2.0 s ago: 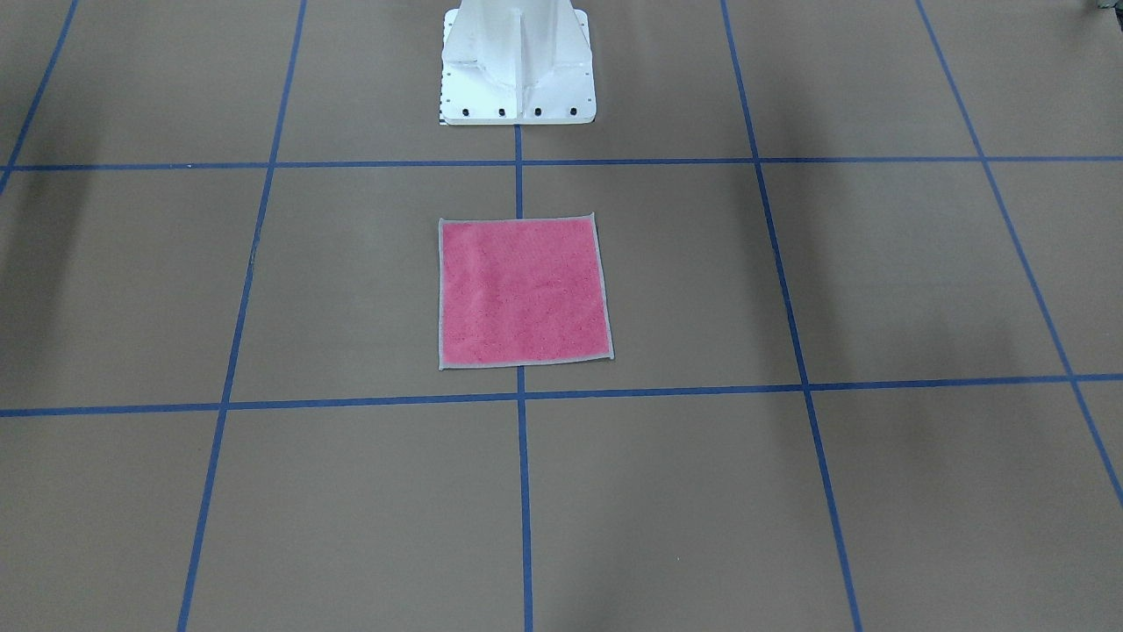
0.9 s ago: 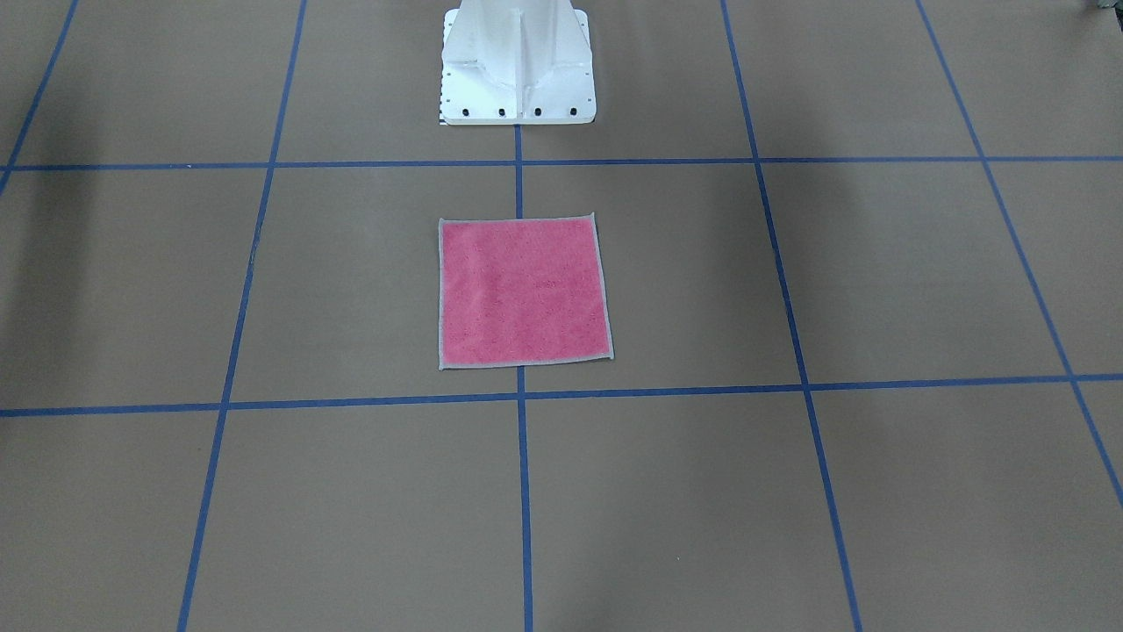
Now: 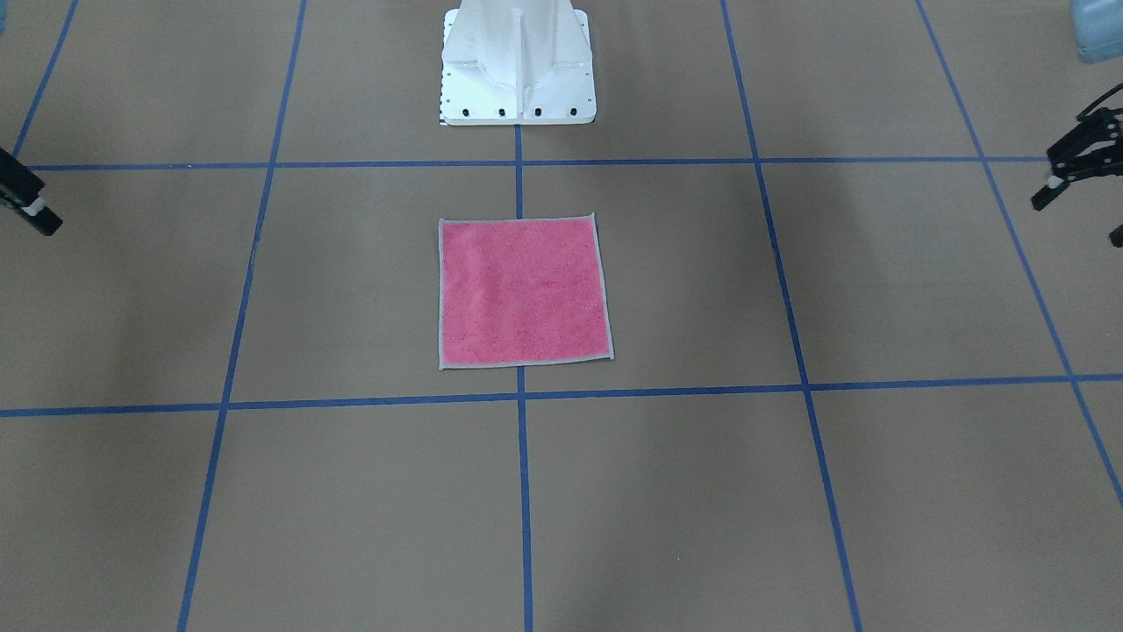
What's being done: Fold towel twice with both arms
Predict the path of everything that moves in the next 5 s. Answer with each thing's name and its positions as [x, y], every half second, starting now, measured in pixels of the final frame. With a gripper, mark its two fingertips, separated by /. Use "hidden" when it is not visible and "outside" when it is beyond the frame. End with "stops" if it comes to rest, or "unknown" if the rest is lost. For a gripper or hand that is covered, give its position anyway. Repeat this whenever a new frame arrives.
robot's left gripper: [1112, 235]/[1037, 203] [923, 231]/[868, 205] [763, 227]/[716, 216] [654, 199]/[611, 193] [606, 187]/[565, 182] [588, 197]/[553, 195] [594, 210]/[562, 209] [597, 217]/[567, 217] [596, 222]/[573, 223] [590, 224]/[579, 224] [586, 224]/[582, 224]
robot's right gripper: [54, 229]/outside [202, 194]/[153, 190] [308, 180]/[268, 173] [366, 168]/[327, 163] [398, 169]/[365, 168] [406, 191]/[383, 190] stops

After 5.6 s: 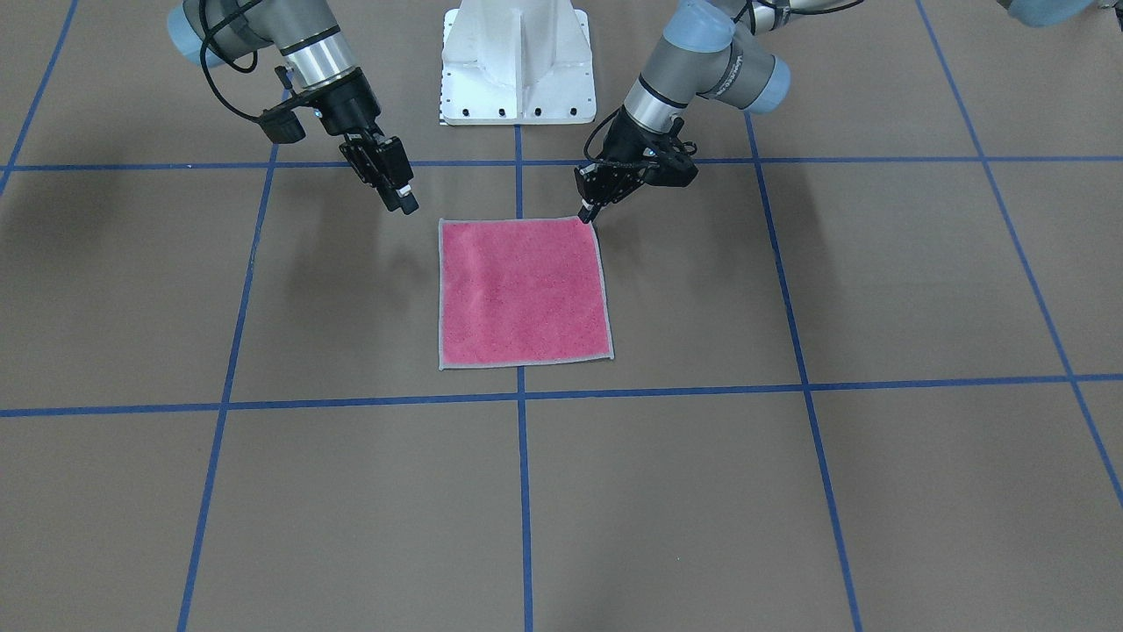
pink and grey towel: [523, 291] [523, 291] [523, 291] [523, 291] [523, 291] [523, 291] [523, 291] [520, 284] [512, 267] [505, 255] [505, 270]
robot's left gripper: [584, 224]/[584, 224] [584, 223]/[583, 223] [584, 223]/[583, 223] [584, 223]/[583, 223] [584, 224]/[584, 224] [584, 224]/[584, 224] [584, 224]/[584, 224] [582, 222]/[582, 222] [565, 193]/[565, 193] [558, 188]/[558, 188] [556, 232]/[555, 232]
robot's right gripper: [416, 213]/[401, 210] [443, 231]/[426, 227] [451, 243]/[434, 236] [446, 241]/[427, 233] [448, 233]/[429, 225] [454, 227]/[435, 220] [451, 225]/[443, 221] [447, 216]/[447, 216] [445, 175]/[445, 175] [443, 184]/[443, 184] [427, 223]/[427, 223]

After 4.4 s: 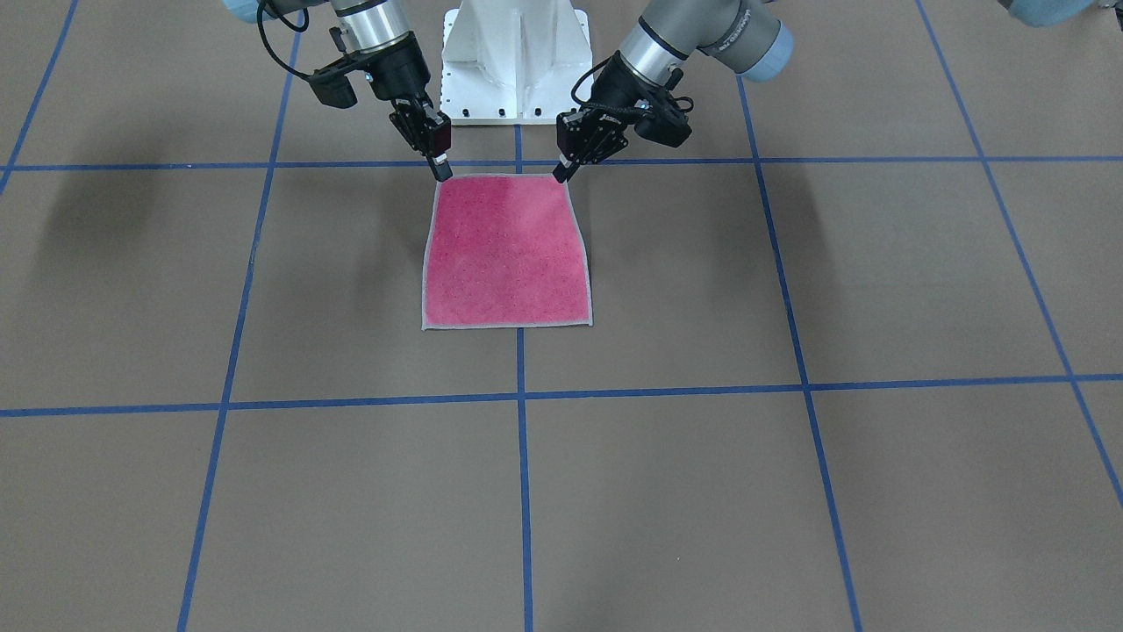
pink and grey towel: [505, 253] [505, 268] [505, 281] [505, 286] stops
robot's left gripper: [558, 183]/[557, 183] [556, 227]/[555, 227] [560, 244]/[559, 244] [567, 255]/[566, 255] [575, 274]/[575, 274] [576, 281]/[576, 281] [589, 282]/[569, 285] [598, 268]/[557, 273] [594, 257]/[553, 262] stops
robot's right gripper: [445, 178]/[445, 178] [427, 218]/[427, 218] [432, 245]/[432, 245] [423, 260]/[423, 260] [422, 267]/[422, 267] [422, 269]/[422, 269] [437, 287]/[417, 277] [412, 307]/[371, 288] [300, 337]/[236, 321] [73, 346]/outside outside

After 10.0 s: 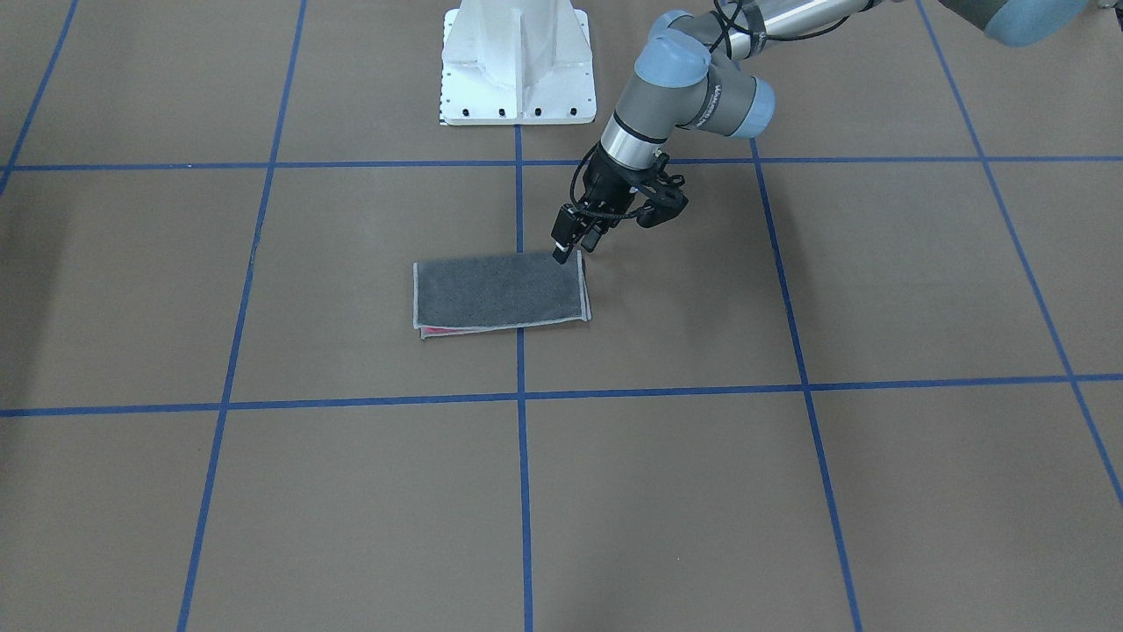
pink and grey towel: [502, 291] [502, 291] [502, 291] [502, 291] [502, 291] [524, 286] [544, 283] [558, 283] [572, 283] [552, 280] [545, 278]
robot's left gripper: [585, 252]/[560, 263] [585, 254]/[562, 264] [583, 255]/[562, 264] [582, 256]/[564, 264] [580, 258]/[567, 263] [585, 259]/[584, 259] [641, 251]/[640, 251] [648, 253]/[648, 253] [599, 253]/[598, 253] [550, 252]/[549, 252] [515, 245]/[515, 245]

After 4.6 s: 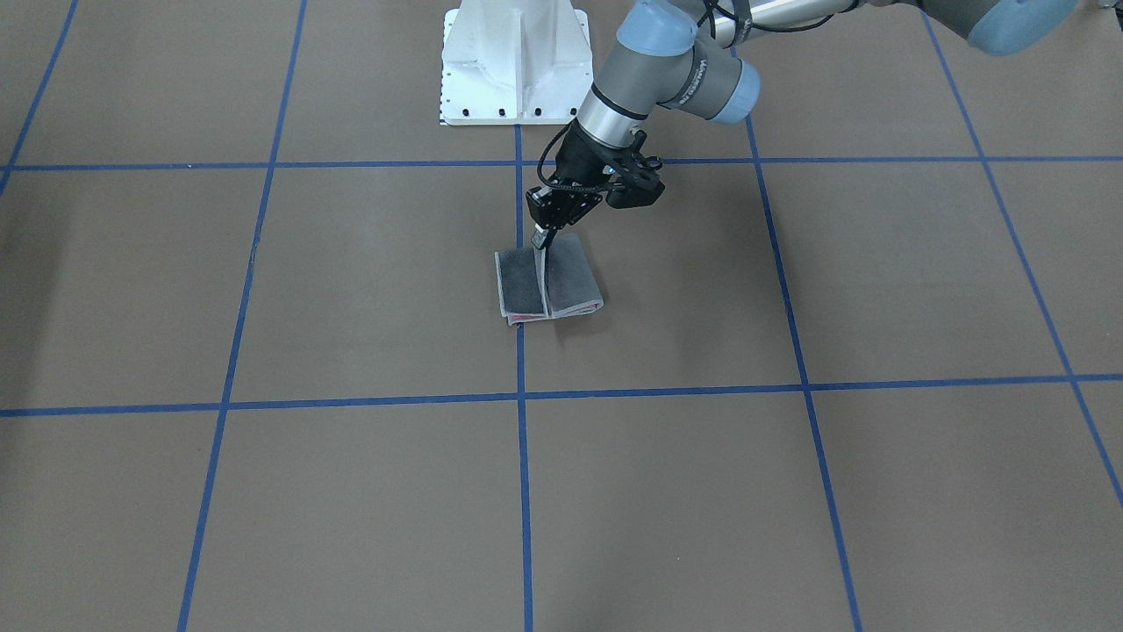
robot's left gripper: [543, 250]/[542, 250] [513, 245]/[513, 245] [512, 246]/[503, 247] [545, 237]/[498, 237] [684, 250]/[622, 244] [932, 262]/[861, 249] [1121, 234]/[1045, 221] outside/[1111, 192] outside stops

